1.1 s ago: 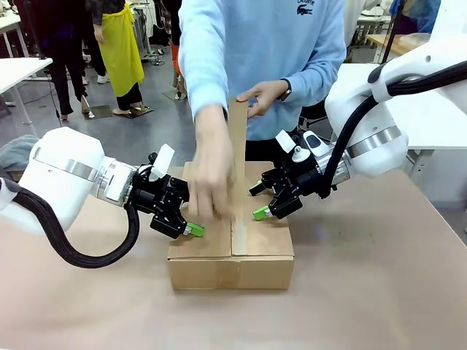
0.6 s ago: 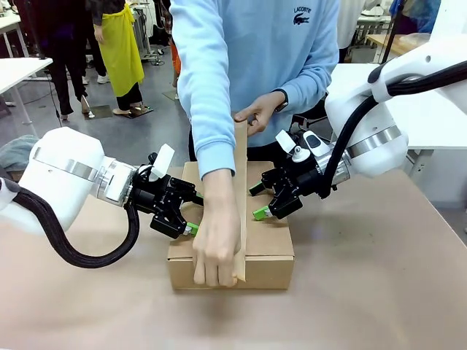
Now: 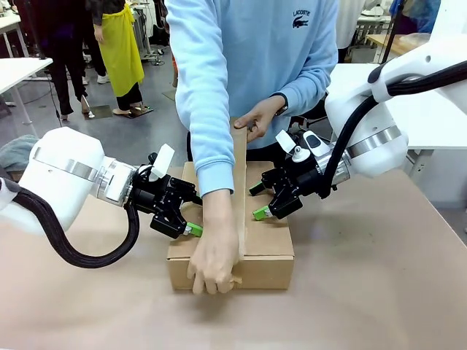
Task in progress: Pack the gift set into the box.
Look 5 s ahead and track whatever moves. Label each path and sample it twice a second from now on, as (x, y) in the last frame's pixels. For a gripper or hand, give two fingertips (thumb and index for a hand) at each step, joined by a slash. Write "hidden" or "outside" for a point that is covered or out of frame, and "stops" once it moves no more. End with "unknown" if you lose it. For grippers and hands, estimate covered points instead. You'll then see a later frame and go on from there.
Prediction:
brown packing tape strip: (236, 200) (234, 202) (233, 203) (232, 204) (232, 204) (232, 205) (232, 205) (232, 206) (232, 209) (232, 212) (233, 214)
hand on the left: (238, 280)/(225, 291) (248, 276)/(232, 291) (269, 256)/(244, 277) (262, 226)/(245, 263) (258, 203)/(243, 238) (258, 185)/(241, 219) (258, 170)/(239, 203) (258, 168)/(239, 201) (256, 164)/(239, 192) (253, 159)/(239, 177) (250, 155)/(239, 161)
hand on the right: (235, 125)/(244, 134) (234, 126)/(243, 135) (233, 128)/(242, 136) (231, 131)/(241, 138) (229, 133)/(239, 140) (231, 134)/(240, 142) (234, 134)/(240, 144) (237, 138)/(241, 147) (240, 144)/(245, 151) (246, 141)/(253, 151) (252, 139)/(261, 150)

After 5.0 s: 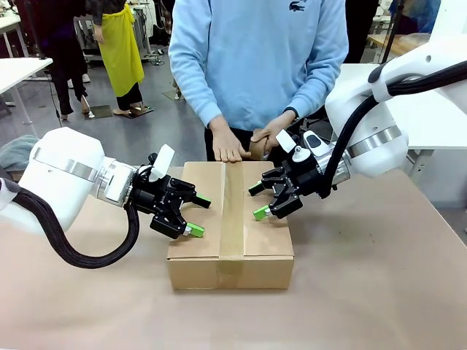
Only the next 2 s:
hand on the left: (250, 155)/(239, 161) (250, 149)/(248, 161) (236, 152)/(235, 163) (220, 157)/(217, 166) (203, 162)/(199, 169)
hand on the right: (252, 139)/(261, 150) (265, 156)/(272, 164) (271, 161)/(280, 168) (277, 163)/(286, 169) (282, 166)/(293, 170)
robot's left gripper: (205, 234)/(212, 205) (205, 233)/(212, 205) (205, 233)/(212, 205) (156, 208)/(169, 176) (70, 181)/(83, 156)
robot's right gripper: (248, 196)/(253, 216) (248, 196)/(253, 216) (248, 195)/(253, 216) (284, 153)/(288, 176) (368, 139)/(368, 156)

